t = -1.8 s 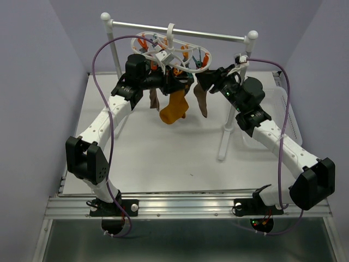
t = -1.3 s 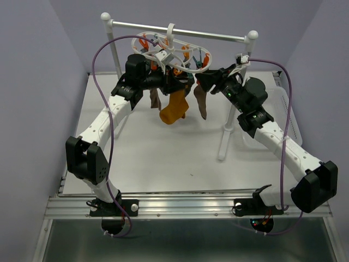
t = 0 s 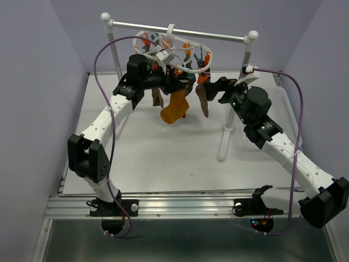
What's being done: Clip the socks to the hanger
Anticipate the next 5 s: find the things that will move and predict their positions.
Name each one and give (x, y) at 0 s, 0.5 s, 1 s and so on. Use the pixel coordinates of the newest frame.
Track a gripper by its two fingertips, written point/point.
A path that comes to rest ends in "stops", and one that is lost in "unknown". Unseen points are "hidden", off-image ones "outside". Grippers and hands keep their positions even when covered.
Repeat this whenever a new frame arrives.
robot's right gripper: (204, 82)/(222, 81) (205, 77)/(223, 78) (202, 73)/(221, 75) (210, 76)/(229, 76) (192, 87)/(208, 82) (190, 80)/(204, 76) (190, 78)/(202, 74) (190, 75)/(202, 71) (191, 74)/(202, 70) (192, 72)/(202, 69) (195, 71)/(201, 69)

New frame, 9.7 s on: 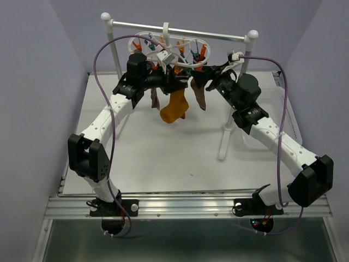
mustard sock with striped cuff: (176, 104) (174, 100) (174, 100) (174, 101) (173, 100) (173, 100) (173, 103) (174, 109) (177, 118) (186, 125) (179, 113)
orange clothes peg: (198, 72) (197, 75) (196, 75) (194, 76) (193, 76) (192, 76) (193, 76) (193, 76) (194, 76) (196, 80) (193, 85)
robot's left gripper: (185, 85)/(185, 85) (184, 84)/(184, 84) (183, 83)/(183, 83) (182, 83)/(182, 83) (182, 83)/(182, 83) (182, 82)/(182, 82) (183, 83)/(183, 83) (187, 97)/(187, 97) (188, 107)/(188, 107) (193, 110)/(193, 110) (191, 105)/(191, 105)
robot's right gripper: (191, 70)/(202, 66) (191, 72)/(202, 67) (189, 72)/(200, 67) (189, 69)/(198, 65) (190, 69)/(197, 66) (192, 68)/(196, 66) (193, 68)/(197, 66) (193, 67)/(197, 66) (195, 67)/(199, 66) (196, 71)/(200, 70) (191, 78)/(194, 75)

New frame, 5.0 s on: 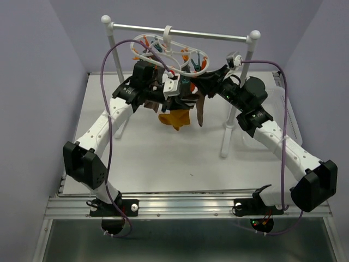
mustard sock with striped cuff: (179, 113) (177, 116) (177, 117) (177, 117) (177, 117) (178, 117) (178, 116) (179, 116) (178, 117) (178, 118) (177, 120)
orange clothes peg: (193, 85) (194, 84) (193, 87) (192, 90) (192, 92) (190, 92) (189, 92) (188, 91) (187, 91) (187, 92) (188, 94)
robot's left gripper: (190, 108)/(190, 108) (184, 113)/(184, 113) (183, 113)/(183, 113) (184, 112)/(184, 112) (186, 110)/(186, 110) (186, 110)/(186, 110) (186, 110)/(186, 110) (186, 110)/(186, 110) (186, 110)/(186, 110) (186, 110)/(186, 110) (185, 113)/(185, 113)
robot's right gripper: (191, 77)/(195, 74) (191, 78)/(194, 74) (189, 85)/(191, 81) (188, 86)/(190, 82) (188, 87)/(190, 83) (188, 88)/(190, 84) (186, 87)/(187, 83) (185, 86)/(186, 82) (184, 87)/(185, 83) (184, 88)/(185, 84) (184, 90)/(185, 86)

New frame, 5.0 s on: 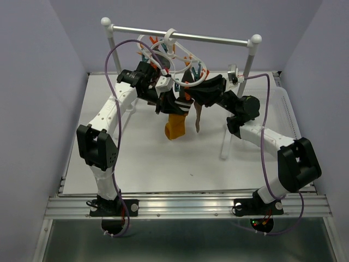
mustard sock with striped cuff: (177, 120) (177, 122) (177, 112) (178, 106) (181, 115) (183, 123) stops
white oval clip hanger: (172, 60) (173, 60) (177, 61) (180, 61) (178, 61) (175, 61) (171, 60) stops
orange clothes peg: (188, 94) (188, 93) (192, 91) (192, 87) (190, 87) (188, 90) (186, 92) (185, 93) (184, 94) stops
robot's left gripper: (185, 113)/(185, 113) (184, 116)/(184, 116) (183, 104)/(183, 104) (186, 96)/(186, 96) (186, 102)/(186, 102) (189, 107)/(189, 107) (190, 108)/(190, 108) (190, 113)/(190, 113) stops
robot's right gripper: (184, 90)/(185, 86) (185, 90)/(186, 85) (188, 89)/(190, 83) (189, 83)/(190, 78) (186, 84)/(188, 79) (185, 87)/(186, 81) (182, 90)/(182, 85) (181, 90)/(181, 85) (181, 92)/(181, 87) stops

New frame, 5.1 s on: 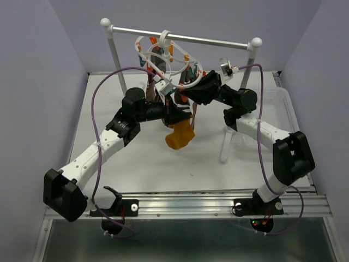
robot's left gripper: (190, 116)/(190, 116) (190, 115)/(190, 115) (191, 119)/(191, 119) (190, 117)/(190, 117) (190, 119)/(190, 119) (191, 119)/(191, 119) (191, 120)/(191, 120) (192, 119)/(192, 119) (192, 119)/(192, 119) (189, 112)/(192, 120) (172, 106)/(184, 120)
robot's right gripper: (180, 93)/(180, 89) (180, 94)/(180, 90) (180, 94)/(179, 90) (183, 99)/(182, 95) (181, 98)/(180, 94) (181, 98)/(180, 94) (181, 99)/(181, 94) (182, 99)/(181, 95) (182, 106)/(179, 95) (184, 112)/(180, 96) (192, 106)/(196, 85)

